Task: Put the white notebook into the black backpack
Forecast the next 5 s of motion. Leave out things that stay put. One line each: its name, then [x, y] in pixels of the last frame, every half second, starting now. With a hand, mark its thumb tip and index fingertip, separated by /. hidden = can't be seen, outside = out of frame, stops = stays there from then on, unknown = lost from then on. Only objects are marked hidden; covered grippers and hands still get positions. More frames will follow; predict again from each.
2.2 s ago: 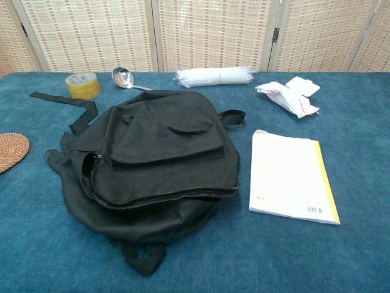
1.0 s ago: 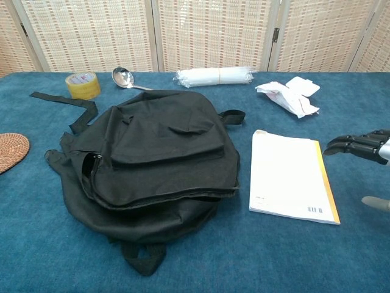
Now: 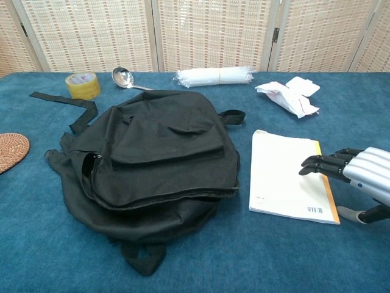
white notebook: [290, 176] [285, 172] [269, 163] [261, 157] [261, 154] [268, 148] [298, 102] [334, 32] [325, 34] [328, 40] [330, 44]
left robot hand: outside outside outside outside outside outside outside [67, 183]/[103, 155] [105, 212]/[141, 179] [126, 210]/[155, 180] [135, 186]/[154, 169]
right robot hand: [337, 209]/[300, 173] [326, 202]/[292, 168] [302, 187]/[276, 157] [288, 180]/[259, 151] [283, 174]/[266, 155] [291, 158]/[285, 150] [328, 96]/[327, 86] [376, 11]/[381, 0] [373, 6]/[375, 0] [370, 18]/[371, 5] [370, 24]/[371, 10]

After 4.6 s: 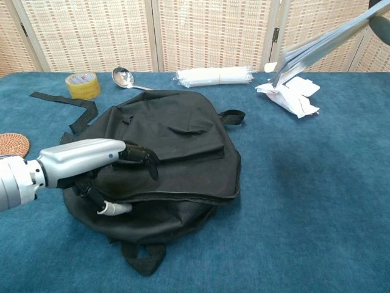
white notebook: [329, 42] [331, 45] [326, 42] [308, 48] [241, 95] [173, 142] [165, 166] [163, 173] [153, 162] [152, 153] [155, 154]
black backpack: [149, 166] [149, 166] [150, 163] [150, 155] [150, 151] stops
left robot hand: [130, 208]/[157, 179] [137, 178]/[153, 165] [144, 125]/[152, 117] [151, 84]/[155, 76] [154, 72]/[156, 64] [151, 72]/[153, 63] [149, 73]/[150, 64] [146, 73]/[148, 64] [144, 71]/[146, 63] [143, 70]/[144, 61] [141, 68]/[143, 60]
right robot hand: [370, 21]/[370, 7] [370, 25]/[371, 11] [381, 15]/[383, 5] [369, 21]/[371, 7] [281, 76]/[281, 63] [204, 125]/[199, 115] [196, 155]/[190, 146] [192, 168]/[187, 160] [179, 160]/[174, 154] [174, 154]/[170, 148] [176, 157]/[161, 142]

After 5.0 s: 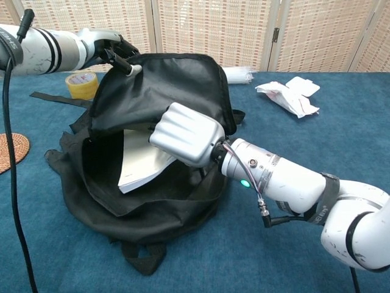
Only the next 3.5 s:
white notebook: [155, 154] [161, 157] [164, 160] [165, 161] [165, 161] hidden hidden hidden
black backpack: [150, 150] [150, 150] [150, 152] [150, 153] [150, 155] [150, 161] [149, 166] [149, 166]
left robot hand: [141, 68]/[143, 60] [140, 68]/[142, 60] [139, 69]/[142, 62] [140, 72]/[146, 65] [137, 72]/[142, 63] [101, 58]/[110, 49] [66, 45]/[80, 35] outside
right robot hand: [176, 157]/[161, 142] [186, 157]/[132, 125] [205, 152]/[144, 114] [248, 155]/[187, 107] [297, 153]/[239, 96] [342, 141]/[293, 71] [377, 129]/[336, 49] outside

